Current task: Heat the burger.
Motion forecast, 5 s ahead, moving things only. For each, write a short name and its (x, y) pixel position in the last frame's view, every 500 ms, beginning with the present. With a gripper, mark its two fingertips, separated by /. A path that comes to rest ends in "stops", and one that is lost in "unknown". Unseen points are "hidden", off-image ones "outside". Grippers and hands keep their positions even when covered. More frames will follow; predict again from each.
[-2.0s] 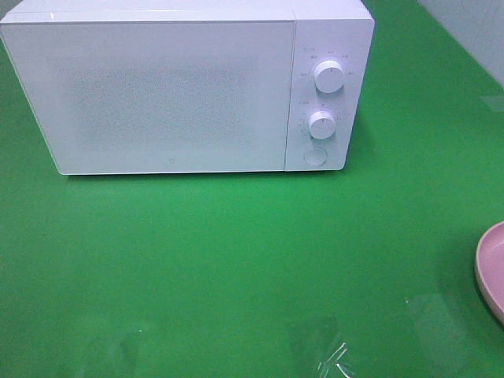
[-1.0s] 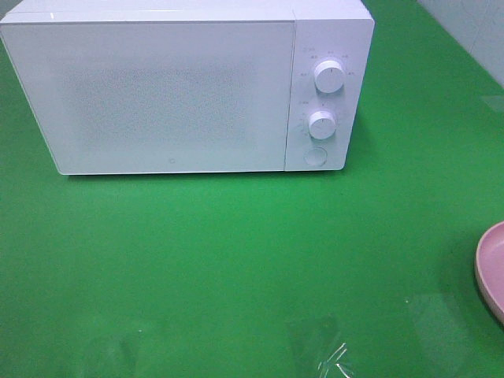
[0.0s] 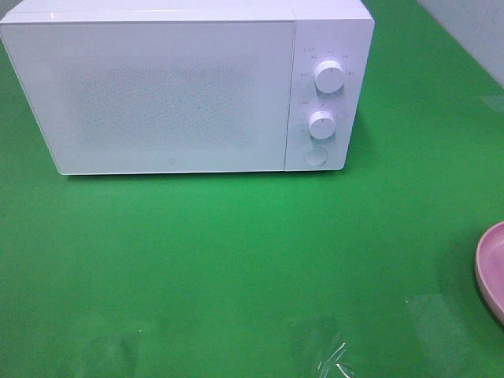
black robot gripper: outside (472, 93)/(477, 79) (452, 108)/(457, 95) (419, 134)/(423, 123) (385, 160)/(390, 150) (338, 164)/(344, 159) (332, 160)/(339, 156) (345, 162)/(350, 155) (352, 173)/(354, 165) (344, 179)/(346, 171) (332, 174)/(333, 167)

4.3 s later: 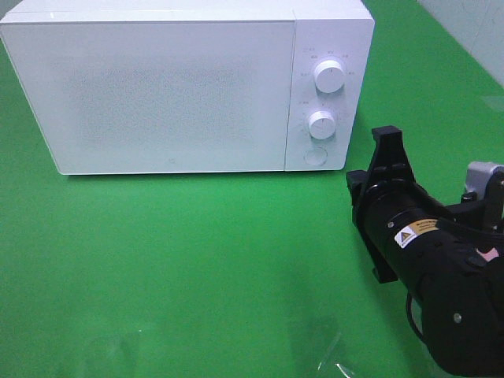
white microwave door: (160, 98) (160, 98) (160, 98) (160, 98) (160, 98) (160, 98) (160, 98) (154, 115) (117, 154) (91, 173) (91, 173)
black robot gripper: (350, 180)/(351, 172) (337, 176)/(338, 168) (324, 171)/(325, 164) (313, 166)/(314, 159) (310, 159)/(311, 152) (311, 159)/(312, 152) (312, 158)/(313, 152) (312, 158)/(313, 152) (312, 158)/(313, 152) (313, 158)/(313, 152) (314, 164)/(316, 157)

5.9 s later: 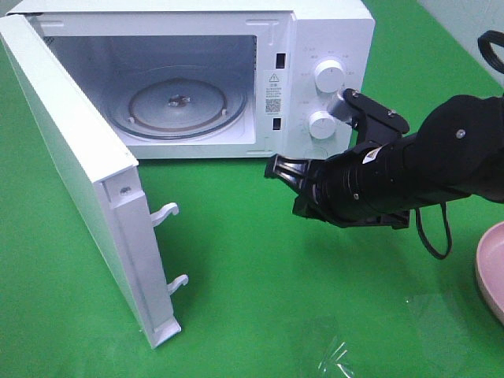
black robot gripper: (295, 210)/(300, 202) (340, 246)/(347, 239) (386, 257)/(397, 250) (431, 253)/(448, 244) (477, 249)/(499, 238) (470, 268)/(500, 254) (463, 287)/(501, 269) (461, 301)/(501, 283) (480, 302)/(496, 290) (491, 300)/(499, 290) (502, 296)/(502, 288)

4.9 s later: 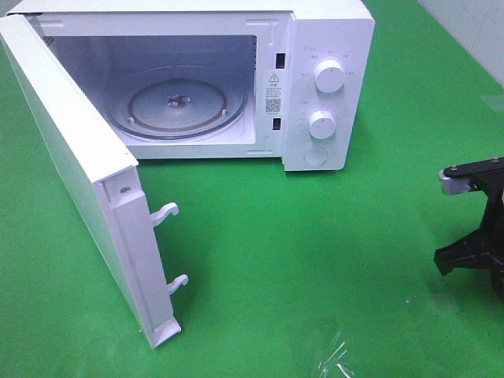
pink plate: hidden hidden hidden hidden (502, 248) (499, 254) (468, 246) (424, 229) (369, 220) (326, 218) (324, 206)
burger: hidden hidden hidden hidden hidden (502, 228) (483, 216) (427, 193) (363, 180) (313, 173) (307, 161)
black robot gripper: (501, 298)/(502, 289) (502, 291)/(502, 282) (502, 288)/(502, 279) (502, 298)/(502, 287) (500, 311)/(502, 298) (488, 317)/(493, 303) (473, 308)/(477, 294) (443, 289)/(445, 274) (400, 279)/(401, 263) (364, 274)/(364, 258) (366, 258)/(365, 243)

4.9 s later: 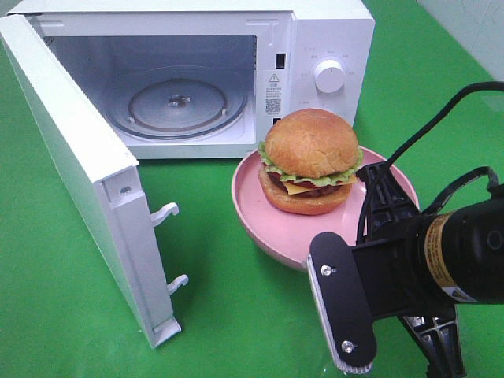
pink plate: (325, 206) (317, 203) (304, 209) (291, 215) (288, 195) (281, 188) (256, 178) (227, 169) (208, 158) (194, 146) (180, 134)
burger: (310, 161) (299, 160) (284, 165) (269, 171) (266, 154) (261, 149) (239, 141) (212, 134) (195, 124) (183, 111) (170, 98)
black robot gripper: (367, 260)/(365, 244) (365, 253)/(363, 237) (358, 256)/(356, 240) (351, 259)/(349, 243) (346, 236)/(344, 221) (337, 228)/(335, 213) (304, 214)/(302, 200) (271, 204)/(270, 191) (248, 191)/(247, 179) (232, 177)/(230, 165) (215, 162)/(213, 151)

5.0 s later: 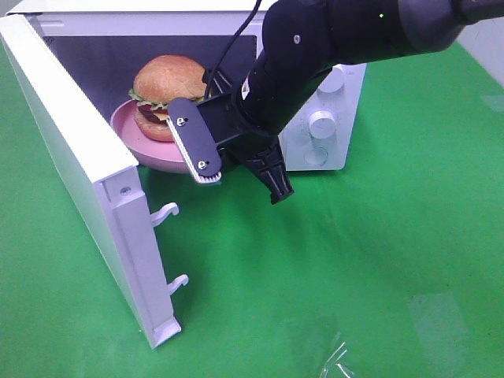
pink plate: (180, 134) (176, 118) (176, 110) (180, 98) (171, 94) (173, 104) (172, 99) stops
burger: (170, 98) (168, 84) (168, 76) (174, 68) (165, 66) (166, 74) stops
black robot gripper: (215, 162)/(213, 151) (208, 145)/(207, 135) (204, 137)/(202, 127) (206, 125)/(205, 116) (195, 122)/(194, 113) (195, 131)/(194, 120) (196, 135)/(188, 106) (202, 144)/(194, 110) (219, 162)/(209, 120) (243, 182)/(235, 136) (258, 192)/(252, 144)

